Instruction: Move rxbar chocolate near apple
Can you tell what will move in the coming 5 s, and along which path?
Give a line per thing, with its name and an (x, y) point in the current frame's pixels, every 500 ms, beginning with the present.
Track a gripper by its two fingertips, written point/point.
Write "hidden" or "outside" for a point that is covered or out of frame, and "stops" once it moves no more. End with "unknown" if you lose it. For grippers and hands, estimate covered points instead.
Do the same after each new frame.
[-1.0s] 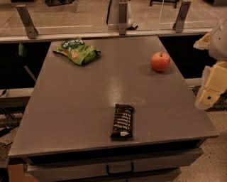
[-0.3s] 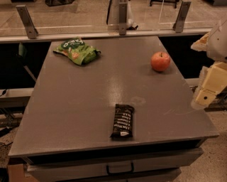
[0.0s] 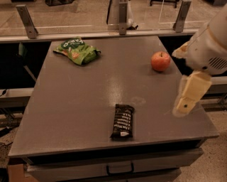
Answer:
black rxbar chocolate bar: (123, 121) (123, 121) (123, 121) (123, 121) (121, 119) (119, 116) (125, 110) (134, 101) (145, 95) (151, 84) (161, 74)
robot gripper with yellow fingers: (178, 113)/(173, 54) (151, 131)/(147, 73) (136, 142)/(133, 87) (131, 142)/(130, 92) (126, 138)/(127, 96) (123, 128)/(122, 102) (128, 120)/(128, 97) (137, 106)/(137, 88) (146, 83)/(145, 79) (156, 73)/(155, 69) (167, 64)/(165, 60)

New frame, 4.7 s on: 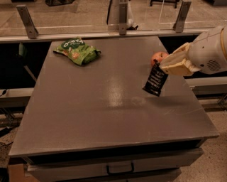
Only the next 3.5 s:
black rxbar chocolate bar: (156, 79) (163, 72) (165, 72) (164, 73) (166, 73) (167, 73) (167, 74) (167, 76)
robot gripper with yellow fingers: (161, 68)/(160, 64) (170, 62)/(168, 58) (173, 62)/(171, 59) (173, 64)/(172, 62) (175, 65)/(175, 62) (177, 65)/(176, 62) (174, 70)/(184, 56) (171, 76)/(192, 50)

